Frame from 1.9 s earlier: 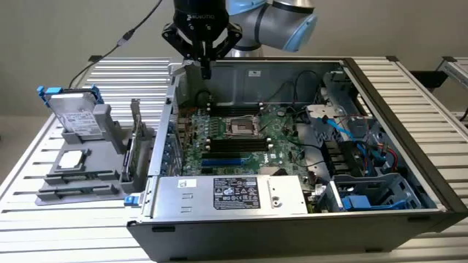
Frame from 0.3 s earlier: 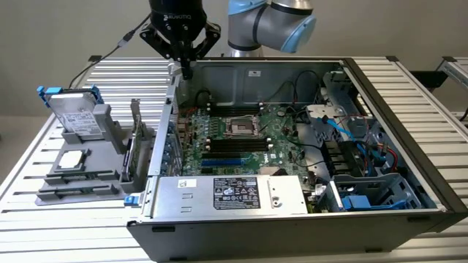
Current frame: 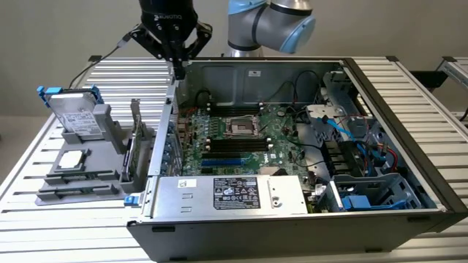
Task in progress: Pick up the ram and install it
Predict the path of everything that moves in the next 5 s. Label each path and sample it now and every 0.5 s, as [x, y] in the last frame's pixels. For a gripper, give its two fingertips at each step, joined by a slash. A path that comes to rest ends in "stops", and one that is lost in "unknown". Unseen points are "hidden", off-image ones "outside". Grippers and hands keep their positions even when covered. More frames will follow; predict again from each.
gripper: [181, 76]/[180, 76] [168, 76]/[168, 76] [156, 76]/[156, 76] [143, 77]/[143, 77] [132, 79]/[132, 79] [123, 82]/[122, 82] [114, 85]/[114, 85] [110, 91]/[110, 91] [105, 95]/[105, 95] [98, 99]/[98, 99] [91, 103]/[91, 103]

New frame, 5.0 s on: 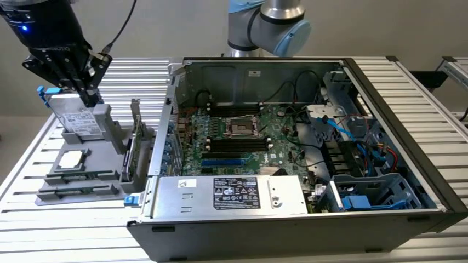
gripper: [91, 103]/[91, 103] [83, 107]/[83, 107] [76, 110]/[76, 110] [69, 115]/[69, 115] [64, 120]/[64, 120] [59, 128]/[59, 128] [57, 136]/[57, 136] [57, 140]/[57, 140] stops

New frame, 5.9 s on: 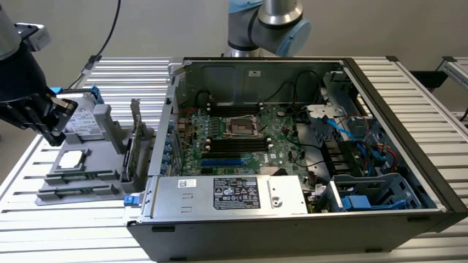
gripper: [58, 141]/[58, 141] [60, 142]/[60, 142] [61, 143]/[61, 143] [61, 145]/[61, 145] [62, 146]/[61, 146] [62, 148]/[62, 148] [62, 149]/[62, 149] [61, 150]/[61, 150] stops

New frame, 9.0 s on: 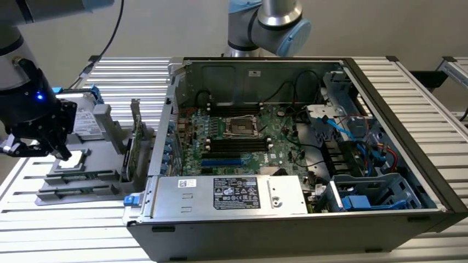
gripper: [63, 156]/[63, 157] [63, 157]/[63, 157] [64, 158]/[64, 158] [64, 158]/[64, 158] [64, 159]/[64, 159] [64, 159]/[64, 159] [64, 160]/[64, 160] [65, 157]/[63, 163] [67, 157]/[64, 166] [68, 160]/[65, 169] [70, 164]/[67, 174]

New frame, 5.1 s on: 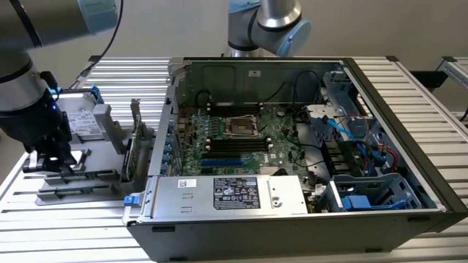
gripper: [70, 165]/[67, 174] [70, 171]/[67, 180] [71, 176]/[68, 185] [73, 180]/[70, 189] [76, 182]/[73, 192] [78, 184]/[75, 194] [78, 184]/[75, 194] [79, 184]/[76, 193] stops

